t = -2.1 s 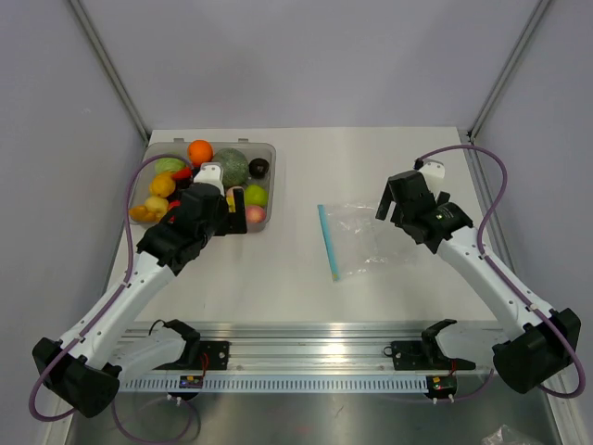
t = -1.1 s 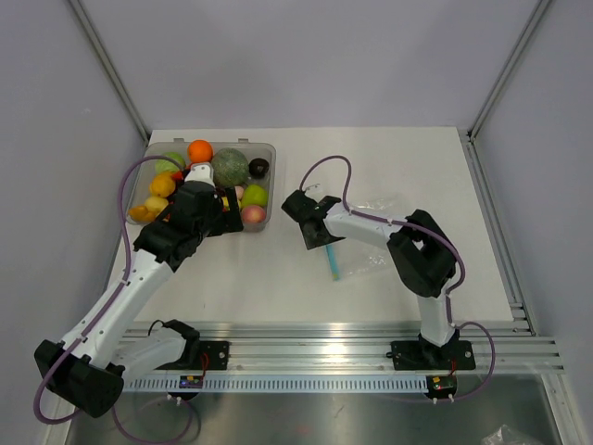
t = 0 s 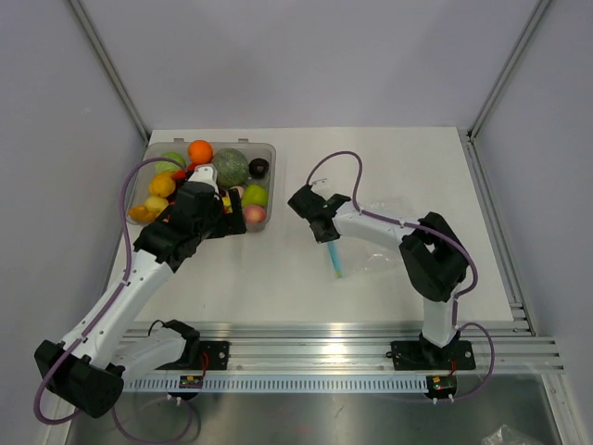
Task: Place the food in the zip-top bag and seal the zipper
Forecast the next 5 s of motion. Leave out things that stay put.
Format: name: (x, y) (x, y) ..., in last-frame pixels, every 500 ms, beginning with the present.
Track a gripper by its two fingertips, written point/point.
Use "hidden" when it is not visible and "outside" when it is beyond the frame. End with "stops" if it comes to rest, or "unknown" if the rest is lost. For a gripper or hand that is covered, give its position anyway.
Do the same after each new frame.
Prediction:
clear zip-top bag with blue zipper: (371, 235) (343, 225) (338, 226) (333, 222) (328, 223) (326, 223) (326, 221) (326, 219) (311, 221) (306, 214) (315, 201)
robot's left gripper: (212, 223)/(245, 219) (259, 231)/(285, 226) (284, 236)/(301, 230) (295, 225)/(295, 225) (292, 225)/(292, 225) (291, 224)/(291, 224) (284, 225)/(284, 225) (289, 217)/(297, 217) (242, 201)/(264, 202) (240, 196)/(268, 195) (264, 199)/(283, 208)
robot's right gripper: (332, 235)/(332, 235) (313, 217)/(313, 217) (312, 218)/(312, 218) (317, 219)/(317, 219) (301, 210)/(320, 209) (290, 222)/(305, 219) (323, 214)/(323, 214) (345, 206)/(345, 206) (340, 209)/(340, 209) (335, 208)/(335, 208) (343, 200)/(343, 200)

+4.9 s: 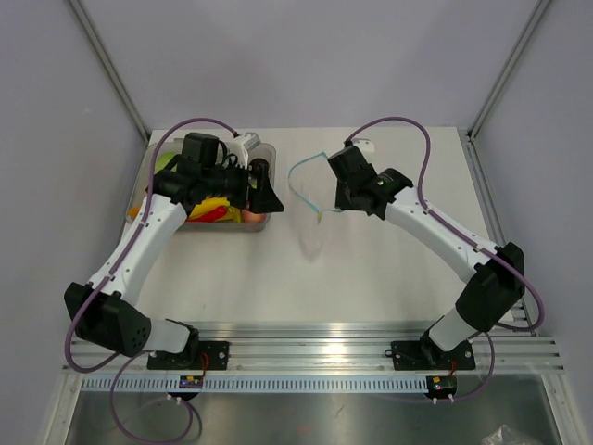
clear zip-top bag with blue zipper: (315, 201) (314, 201) (337, 205) (347, 211) (347, 214) (348, 214) (348, 215) (343, 214) (338, 212) (326, 205) (307, 197)
yellow banana bunch: (211, 206) (211, 206) (211, 206) (211, 206) (212, 207) (227, 186) (242, 178) (264, 168) (277, 154) (279, 151) (284, 170)
robot's left gripper: (263, 200)/(283, 207) (244, 190)/(266, 190) (223, 206)/(247, 202) (234, 220)/(250, 217) (234, 214)/(240, 213) (239, 184)/(243, 183) (252, 180)/(255, 179) (258, 174)/(259, 173) (259, 160)/(258, 158) (256, 162)/(253, 160) (262, 174)/(260, 171)
robot's right gripper: (344, 201)/(344, 201) (344, 199)/(344, 199) (350, 187)/(350, 187) (345, 199)/(345, 199) (341, 202)/(341, 202) (343, 204)/(343, 204) (342, 206)/(342, 206) (336, 203)/(336, 203) (331, 199)/(331, 199) (320, 190)/(320, 190) (314, 183)/(314, 183)

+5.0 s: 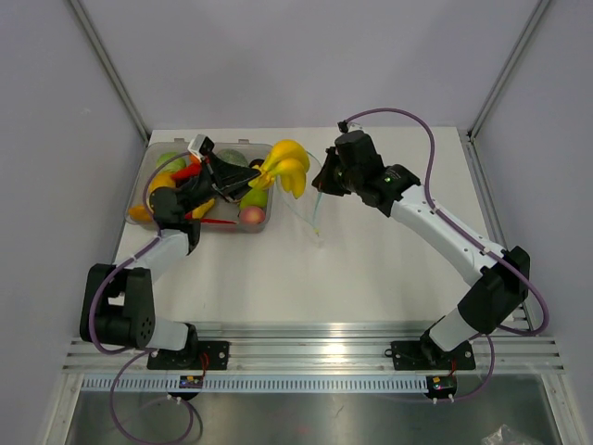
clear zip-top bag with blue zipper: (308, 197) (304, 196) (293, 210) (302, 219) (302, 220) (305, 222) (315, 219) (326, 215) stops
yellow banana bunch: (284, 169) (297, 183) (291, 197) (304, 222) (306, 224) (310, 226) (322, 227) (335, 228) (330, 224) stops
robot's left gripper: (262, 173)/(260, 171) (282, 184)/(281, 182) (284, 193)/(286, 190) (286, 211)/(294, 187) (260, 197)/(277, 183) (268, 228)/(269, 227) (291, 196)/(291, 196) (292, 211)/(292, 211) (279, 198)/(296, 198) (237, 193)/(260, 189) (233, 214)/(259, 210)
robot's right gripper: (315, 183)/(315, 183) (318, 184)/(318, 184) (309, 186)/(309, 186) (307, 186)/(307, 186) (315, 189)/(315, 189) (317, 191)/(317, 191) (328, 172)/(328, 172) (341, 187)/(341, 187) (343, 186)/(343, 186) (339, 186)/(339, 186) (338, 186)/(338, 186)

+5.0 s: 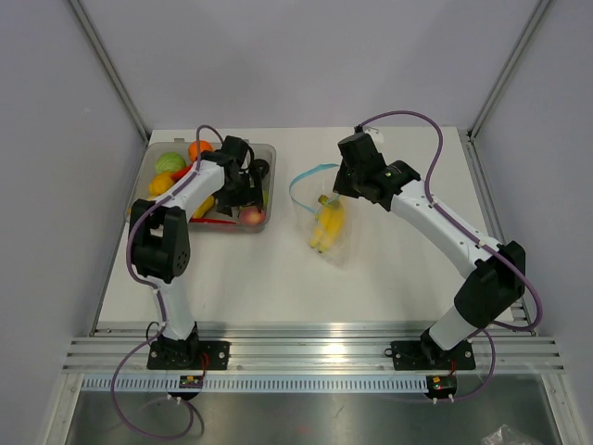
pink peach: (252, 216) (246, 215) (248, 177) (297, 184) (304, 205) (313, 231) (336, 240) (340, 241) (336, 241) stops
robot's left gripper: (233, 215)/(259, 211) (237, 218)/(260, 214) (240, 176)/(264, 171) (289, 182)/(312, 183) (297, 203)/(319, 205) (297, 217)/(323, 220) (289, 201)/(301, 204) (285, 214)/(288, 215) (279, 191)/(303, 195) (222, 172)/(247, 164) (236, 196)/(256, 188)

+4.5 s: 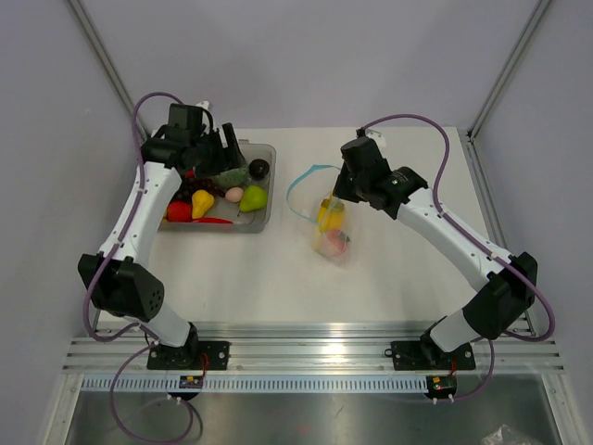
clear zip-top bag with blue zipper: (324, 212) (324, 212) (323, 212) (323, 212) (318, 211) (314, 211) stops
pink peach: (334, 242) (333, 242) (333, 242) (333, 241) (331, 240) (327, 239) (323, 238) (321, 236) stops
green pear: (254, 198) (253, 199) (253, 199) (250, 201) (244, 180) (251, 188) (255, 196) (256, 196) (256, 196) (253, 197) (245, 202)
robot's left gripper: (222, 172)/(247, 164) (236, 196)/(256, 188) (241, 200)/(264, 193) (242, 198)/(263, 194) (232, 173)/(252, 169) (239, 174)/(240, 174) (233, 191)/(255, 187) (237, 200)/(264, 191) (243, 200)/(266, 190) (242, 201)/(262, 192) (233, 207)/(255, 201)
robot's right gripper: (336, 189)/(336, 189) (336, 189)/(336, 189) (335, 189)/(335, 189) (334, 189)/(334, 189) (327, 186)/(327, 186) (315, 187)/(315, 187) stops

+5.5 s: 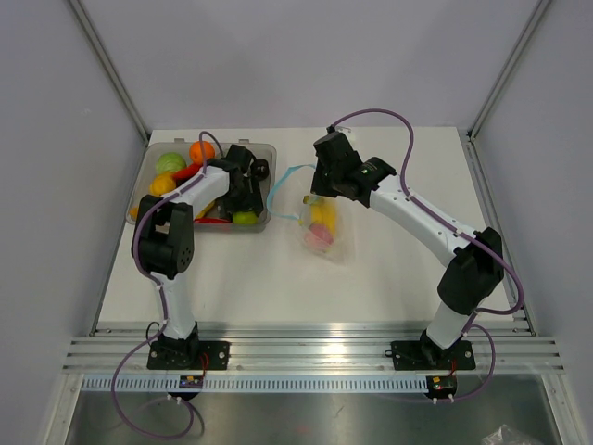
clear zip-top bag with blue zipper: (312, 211) (313, 212) (314, 213) (317, 215) (318, 216) (316, 212) (311, 207) (305, 198) (309, 201) stops
yellow banana bunch: (322, 217) (322, 217) (322, 218) (325, 219) (327, 219) (324, 215) (317, 209) (307, 198) (318, 202) (322, 205) (323, 206)
pink peach: (319, 236) (319, 237) (320, 237) (327, 239) (336, 241) (331, 241) (319, 241) (304, 234) (311, 236) (318, 239) (322, 240)
green pear: (245, 214) (257, 209) (281, 199) (296, 212) (310, 230) (310, 222) (303, 216) (296, 206) (302, 208) (304, 211) (307, 212)
robot's left gripper: (234, 220)/(257, 215) (227, 195)/(251, 189) (272, 189)/(295, 187) (284, 204)/(306, 202) (287, 220)/(314, 219) (270, 207)/(293, 206) (281, 219)/(281, 219) (289, 197)/(289, 197) (269, 194)/(295, 194) (219, 172)/(244, 164) (216, 200)/(236, 195)
robot's right gripper: (315, 188)/(315, 188) (316, 189)/(316, 189) (314, 190)/(314, 190) (316, 185)/(316, 185) (316, 187)/(316, 187) (318, 188)/(318, 188) (321, 188)/(321, 188) (336, 195)/(336, 195) (334, 194)/(334, 194) (333, 190)/(333, 190) (329, 191)/(329, 191)

